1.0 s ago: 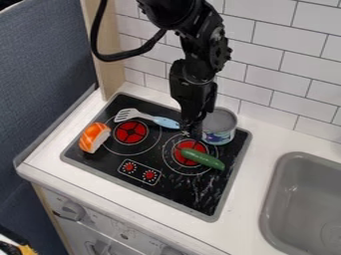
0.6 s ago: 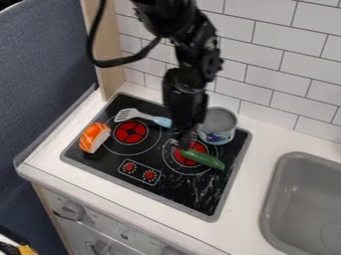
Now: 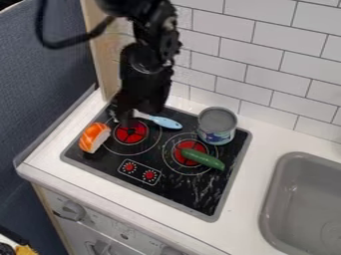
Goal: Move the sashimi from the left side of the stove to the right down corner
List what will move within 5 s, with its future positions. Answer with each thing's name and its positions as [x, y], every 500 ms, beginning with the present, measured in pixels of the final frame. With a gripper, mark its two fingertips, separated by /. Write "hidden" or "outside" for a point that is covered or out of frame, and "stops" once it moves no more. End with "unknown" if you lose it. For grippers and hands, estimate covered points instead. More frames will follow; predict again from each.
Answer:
orange salmon sushi: [94, 137] [94, 137] [94, 137] [94, 137] [92, 137] [100, 136] [112, 134] [162, 152] [189, 172] [193, 179] [198, 185]
black robot gripper: [126, 127]/[156, 112] [96, 123]/[133, 115] [79, 125]/[115, 125] [78, 129]/[112, 133] [81, 138]/[108, 141] [88, 138]/[113, 137] [99, 138]/[125, 132] [148, 158]/[173, 145] [174, 180]/[199, 163] [177, 185]/[207, 167] [180, 189]/[214, 171]

